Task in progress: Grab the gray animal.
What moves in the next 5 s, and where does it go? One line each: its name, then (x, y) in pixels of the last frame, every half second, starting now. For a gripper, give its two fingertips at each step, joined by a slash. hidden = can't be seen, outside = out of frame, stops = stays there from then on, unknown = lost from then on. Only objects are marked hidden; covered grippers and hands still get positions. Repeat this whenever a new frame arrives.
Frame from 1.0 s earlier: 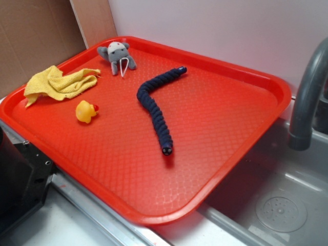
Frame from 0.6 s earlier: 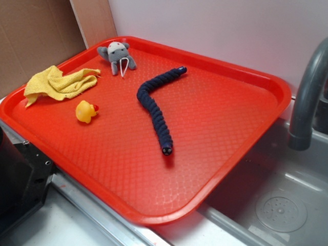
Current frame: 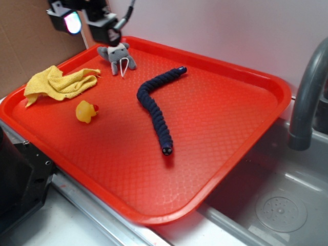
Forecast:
robot's right gripper: (74, 35)/(106, 43) (97, 44)/(132, 46) (100, 54)/(129, 55) (105, 59)/(127, 62) (108, 46)/(117, 48) outside outside (81, 3)/(114, 6) (90, 35)/(124, 29) (100, 46)/(132, 41) (104, 60)/(131, 57)

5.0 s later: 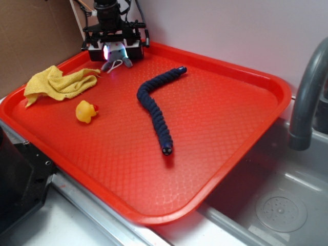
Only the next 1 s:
gray plush animal: (116, 55) (109, 50) hidden
robot's right gripper: (104, 60)/(131, 57) (101, 39)/(125, 40) outside

